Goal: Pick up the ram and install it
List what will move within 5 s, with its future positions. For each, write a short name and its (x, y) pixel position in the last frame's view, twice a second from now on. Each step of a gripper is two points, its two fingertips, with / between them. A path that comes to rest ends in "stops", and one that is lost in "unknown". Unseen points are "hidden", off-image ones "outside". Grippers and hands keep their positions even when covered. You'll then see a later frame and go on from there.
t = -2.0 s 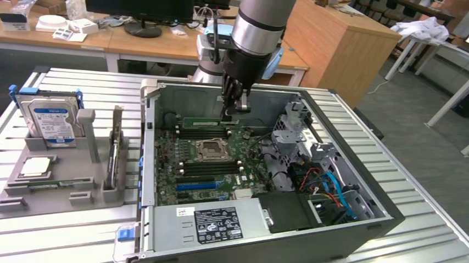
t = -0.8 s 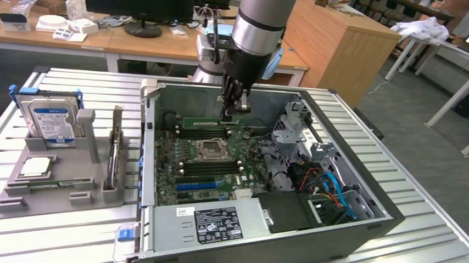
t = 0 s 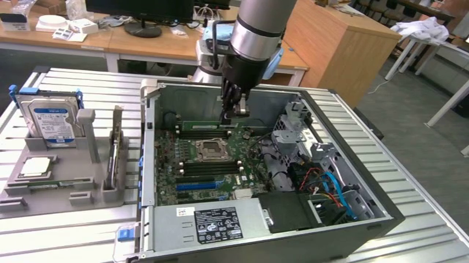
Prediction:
green RAM stick: (211, 126) (211, 128) (210, 131) (210, 132) (210, 134) (210, 135) (210, 136) (211, 136) (213, 137) stops
gripper: (224, 122)/(224, 123) (223, 124)/(223, 125) (223, 126)/(223, 127) (222, 128)/(222, 128) (222, 129)/(222, 130) (221, 131)/(222, 131) (221, 132)/(221, 132) (221, 132)/(221, 132) (224, 132)/(224, 132) stops

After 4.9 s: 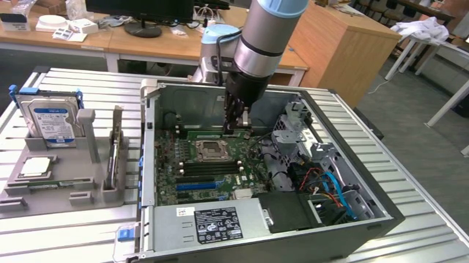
green RAM stick: (215, 137) (216, 137) (216, 137) (217, 139) (217, 141) (218, 143) (218, 144) (218, 144) stops
gripper: (227, 132)/(227, 133) (227, 132)/(227, 133) (227, 133)/(227, 134) (228, 135)/(228, 136) (228, 137)/(229, 138) (229, 139)/(229, 139) (229, 140)/(229, 140) (229, 140)/(229, 140) stops

